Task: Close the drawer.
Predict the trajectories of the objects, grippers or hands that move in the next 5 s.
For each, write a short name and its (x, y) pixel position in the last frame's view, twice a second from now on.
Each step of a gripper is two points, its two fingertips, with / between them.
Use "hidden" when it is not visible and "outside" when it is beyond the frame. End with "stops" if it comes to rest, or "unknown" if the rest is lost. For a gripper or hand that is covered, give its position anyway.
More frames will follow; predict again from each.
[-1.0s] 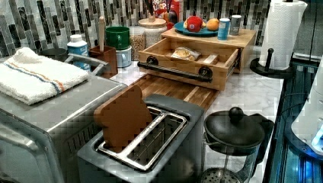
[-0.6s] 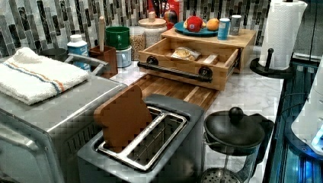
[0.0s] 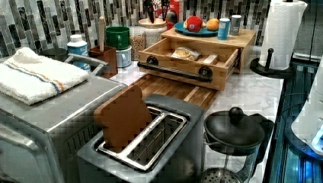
wooden drawer with black handle: (189, 61) (189, 61) (189, 61) (189, 61) (189, 61) (190, 60) (193, 57) (198, 53) (203, 49) (206, 46) (206, 46)
black robot gripper: (152, 23)/(164, 21) (138, 33)/(162, 30) (142, 48)/(156, 45) (147, 63)/(154, 60) (156, 75)/(159, 72) (172, 82)/(173, 79) (178, 78)/(180, 75) (183, 72)/(185, 69) (189, 63)/(191, 61) (191, 59)/(193, 57) (190, 59)/(192, 57)

